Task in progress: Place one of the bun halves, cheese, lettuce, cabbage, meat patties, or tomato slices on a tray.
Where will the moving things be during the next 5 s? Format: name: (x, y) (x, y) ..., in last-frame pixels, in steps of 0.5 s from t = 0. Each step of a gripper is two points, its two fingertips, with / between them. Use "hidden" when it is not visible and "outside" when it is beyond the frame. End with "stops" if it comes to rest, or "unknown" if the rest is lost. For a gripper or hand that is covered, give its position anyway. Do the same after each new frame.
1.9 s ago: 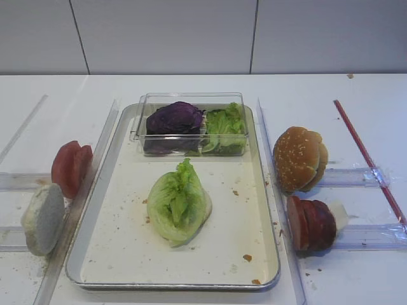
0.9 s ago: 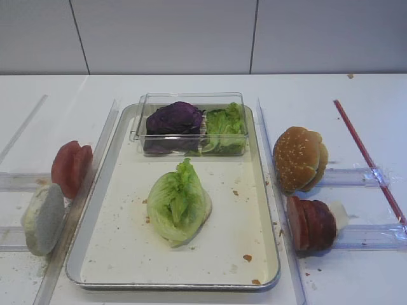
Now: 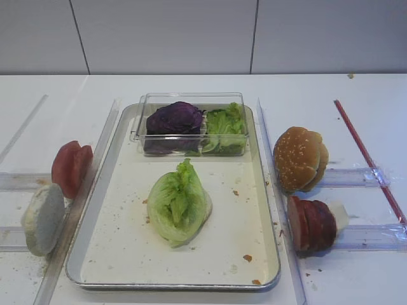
robot's left gripper: outside outside outside outside outside outside/(31, 123) (38, 131)/(75, 130) (59, 142)/(90, 141) (74, 134)/(105, 134) (78, 147)/(107, 147) (79, 153)/(107, 154)

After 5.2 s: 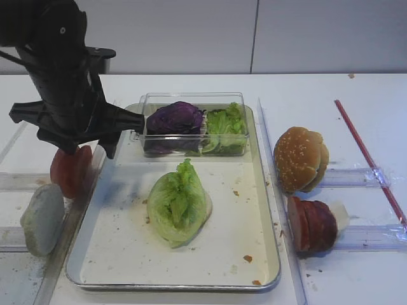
red tomato slice: (80, 170) (80, 172) (80, 172) (79, 169) (81, 153) (66, 142) (73, 139) (98, 137) (123, 136) (148, 149) (171, 162)
robot's left gripper: (76, 151)/(105, 152) (77, 162)/(102, 163) (81, 161)/(91, 162) (83, 158)/(84, 158) (84, 140)/(85, 140) (63, 126)/(64, 126) (59, 120)/(60, 120) (98, 126)/(98, 126) (120, 118)/(121, 118) (162, 122)/(163, 122) (163, 146)/(164, 145)

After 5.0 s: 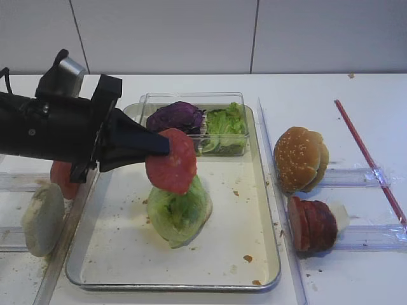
red tomato slice: (171, 161) (174, 168) (177, 175) (175, 178) (177, 184) (178, 192) (179, 195) (180, 198) stops
robot's left gripper: (164, 146)/(164, 146) (163, 138)/(163, 138) (173, 161)/(173, 161) (169, 166)/(169, 166) (170, 167)/(171, 167) (173, 179)/(174, 178) (171, 178)/(176, 171) (169, 171)/(180, 155) (163, 165)/(176, 152) (168, 154)/(180, 142) (159, 146)/(173, 135)

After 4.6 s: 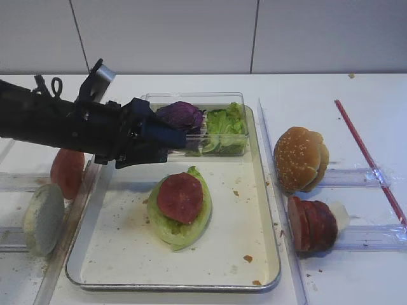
robot's left gripper: (168, 154)/(181, 141) (157, 143)/(171, 132) (114, 138)/(133, 135) (61, 131)/(83, 131) (34, 138)/(58, 139) outside/(15, 143) outside outside outside stops

